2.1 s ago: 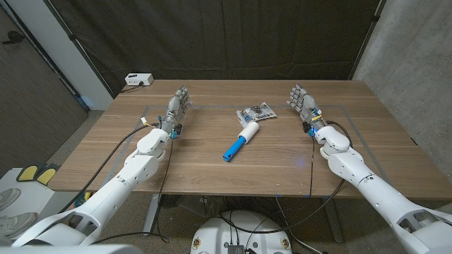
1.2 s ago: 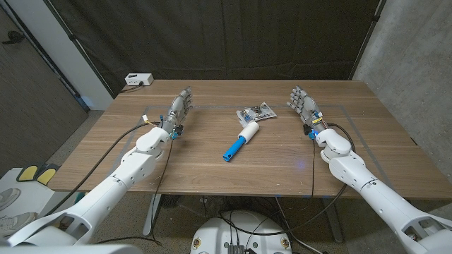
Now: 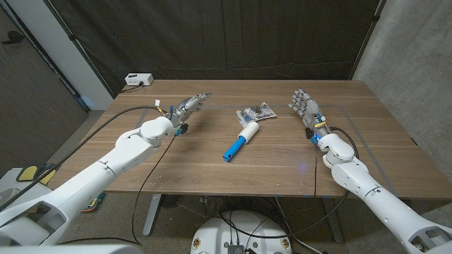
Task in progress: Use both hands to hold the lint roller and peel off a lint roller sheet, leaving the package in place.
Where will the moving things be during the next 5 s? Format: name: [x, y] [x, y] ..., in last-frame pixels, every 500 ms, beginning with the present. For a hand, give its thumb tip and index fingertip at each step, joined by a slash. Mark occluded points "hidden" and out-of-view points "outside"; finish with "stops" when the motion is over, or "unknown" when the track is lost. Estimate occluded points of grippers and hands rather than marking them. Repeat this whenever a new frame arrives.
left robot hand: [203, 99]/[211, 93] [211, 100]/[218, 96] [219, 103]/[225, 100] [228, 108]/[228, 105] [235, 114]/[228, 111] [239, 122]/[225, 117] [240, 129]/[224, 122] [240, 135]/[225, 126] [241, 135]/[224, 124] [244, 141]/[222, 131] [245, 145]/[223, 138]

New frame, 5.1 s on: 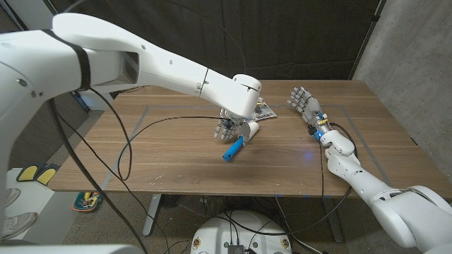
lint roller with blue handle: [242, 140] [242, 140] [241, 140] [238, 140] [235, 138] [236, 136] [238, 133] [242, 124] [245, 111] [241, 103] [237, 100]
left robot hand: [245, 146]/[223, 139] [244, 149]/[224, 143] [242, 150]/[223, 144] [235, 148]/[221, 142] [232, 146]/[220, 141] [235, 143]/[225, 138] [238, 140]/[232, 133] [241, 130]/[237, 122] [244, 117]/[240, 109] [242, 109]/[238, 100] [238, 106]/[234, 98]
right robot hand: [309, 98]/[302, 87] [311, 99]/[304, 87] [312, 99]/[305, 88] [312, 99]/[305, 87] [311, 98]/[304, 87] [310, 97]/[303, 86] [309, 96]/[302, 85] [308, 94]/[301, 83] [306, 92]/[300, 81] [305, 90]/[298, 79] [299, 87]/[292, 76]

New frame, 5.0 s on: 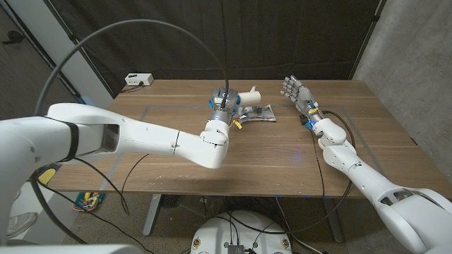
lint roller with blue handle: [237, 100] [237, 95] [242, 93] [250, 95] [253, 97] [254, 97] [253, 95] [251, 94] stops
left robot hand: [238, 106]/[234, 98] [237, 101]/[234, 95] [240, 99]/[241, 92] [245, 100]/[248, 91] [247, 100]/[252, 91] [249, 100]/[252, 89] [247, 98]/[248, 87] [245, 98]/[244, 87] stops
right robot hand: [299, 87]/[292, 76] [297, 89]/[289, 78] [293, 90]/[283, 80] [290, 92]/[278, 82] [291, 93]/[278, 82] [293, 93]/[281, 81] [295, 94]/[283, 80] [295, 92]/[284, 80] [293, 92]/[286, 81] [295, 96]/[289, 83] [295, 98]/[290, 84]

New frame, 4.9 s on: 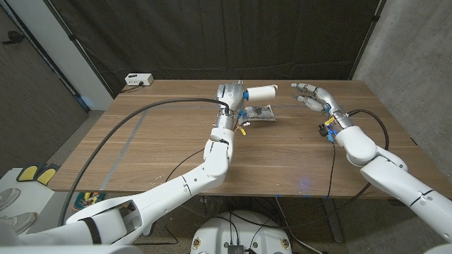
right robot hand: [297, 98]/[291, 85] [287, 96]/[285, 83] [280, 93]/[278, 81] [275, 90]/[271, 81] [276, 89]/[273, 80] [280, 90]/[278, 79] [283, 90]/[281, 81] [280, 89]/[278, 82] [277, 88]/[275, 82] [276, 86]/[273, 82] [279, 84]/[278, 81]

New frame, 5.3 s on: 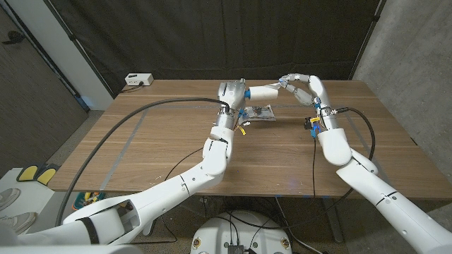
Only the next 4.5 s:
left robot hand: [244, 97]/[243, 85] [244, 97]/[243, 86] [245, 98]/[244, 86] [246, 98]/[245, 86] [246, 98]/[245, 86] [246, 98]/[245, 86] [245, 97]/[244, 86] [243, 96]/[243, 85] [238, 96]/[238, 85] [234, 97]/[235, 85]
right robot hand: [282, 83]/[280, 80] [287, 82]/[286, 78] [295, 81]/[294, 76] [300, 80]/[299, 76] [304, 80]/[304, 75] [307, 79]/[307, 74] [308, 78]/[308, 73] [307, 76]/[314, 58] [311, 71]/[315, 52] [311, 70]/[313, 52]

